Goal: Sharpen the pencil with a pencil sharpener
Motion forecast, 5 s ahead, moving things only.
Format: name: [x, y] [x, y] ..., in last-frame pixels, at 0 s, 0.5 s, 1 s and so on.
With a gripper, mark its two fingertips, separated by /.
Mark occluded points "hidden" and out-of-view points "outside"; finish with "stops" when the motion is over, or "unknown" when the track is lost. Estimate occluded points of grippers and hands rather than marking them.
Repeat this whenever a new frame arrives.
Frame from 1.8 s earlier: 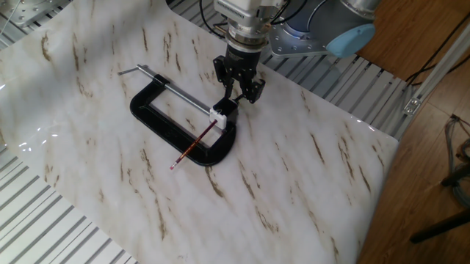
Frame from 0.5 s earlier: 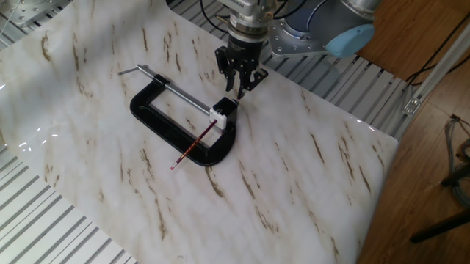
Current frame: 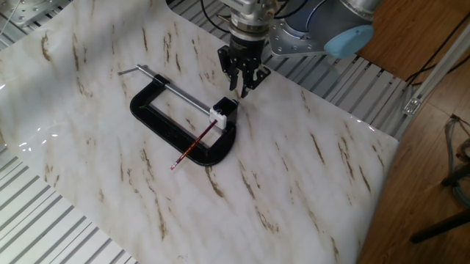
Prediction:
gripper: [247, 96]/[235, 89] [246, 99]/[234, 93] [242, 102]/[231, 96] [241, 104]/[230, 98] [241, 103]/[229, 97] [242, 100]/[230, 94] [241, 103]/[230, 97] [240, 106]/[229, 100] [238, 108]/[228, 103] [235, 109]/[228, 105] [234, 109]/[228, 106]

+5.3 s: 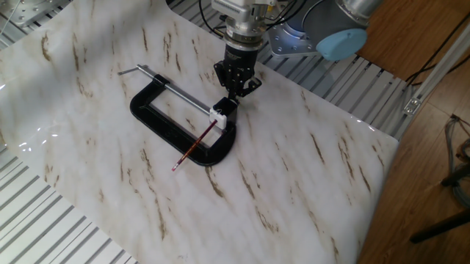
gripper: [233, 108]/[228, 106] [230, 107]/[228, 106] [239, 110]/[228, 104] [240, 110]/[229, 104] [242, 108]/[230, 103] [242, 109]/[231, 104] [239, 110]/[232, 106] [237, 110]/[233, 107] [236, 108]/[233, 106] [234, 105]/[232, 104] [233, 103]/[232, 102]

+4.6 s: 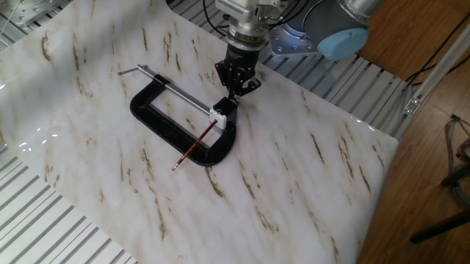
gripper: [233, 104]/[232, 103] [233, 102]/[232, 101] [239, 104]/[229, 98] [244, 104]/[231, 97] [245, 105]/[232, 99] [245, 105]/[231, 98] [246, 104]/[233, 97] [247, 102]/[234, 96] [246, 105]/[235, 99] stops

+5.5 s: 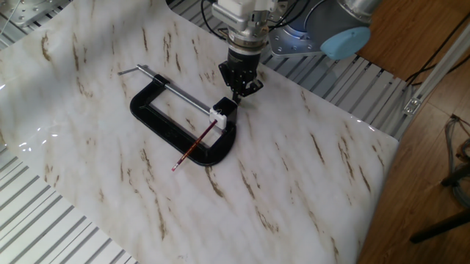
gripper: [240, 104]/[238, 102] [238, 103]/[236, 101] [244, 105]/[235, 100] [247, 106]/[238, 101] [245, 106]/[236, 101] [242, 107]/[233, 101] [240, 108]/[231, 103] [235, 108]/[231, 105] [233, 107]/[230, 105] [230, 105]/[229, 105] [228, 103]/[228, 102]

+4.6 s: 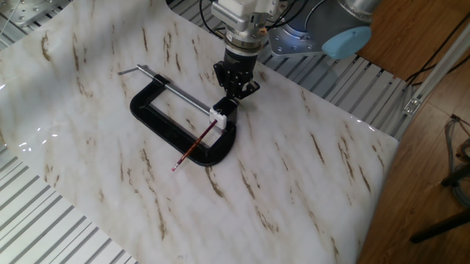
black and white pencil sharpener: [224, 114] [224, 114] [223, 114] [222, 116] [221, 118] [221, 119] [221, 119] [221, 120] [221, 121] [220, 123] [219, 126]
red pencil: [195, 146] [194, 146] [193, 147] [190, 148] [188, 148] [187, 150] [187, 151] [187, 151] [186, 152] [184, 153] [183, 155]
gripper: [230, 105]/[229, 104] [228, 102]/[227, 102] [229, 101]/[228, 101] [227, 99]/[227, 99] [229, 98]/[228, 97] [229, 96]/[229, 96] [233, 97]/[233, 97] [238, 101]/[238, 100] [242, 105]/[242, 104] [242, 112]/[241, 111] [245, 123]/[244, 123]

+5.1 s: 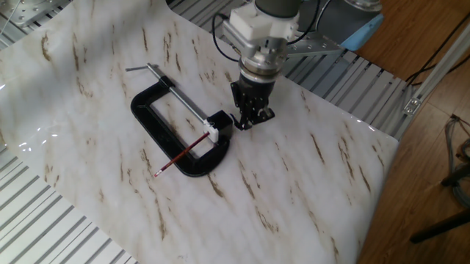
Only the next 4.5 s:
gripper: [245, 128]/[245, 128] [243, 132]/[242, 131] [238, 131]/[238, 130] [236, 128]/[233, 126] [243, 130]/[235, 124] [245, 126]/[238, 120] [247, 116]/[240, 110] [242, 98]/[240, 97] [238, 92]/[236, 91] [233, 95]/[231, 94]

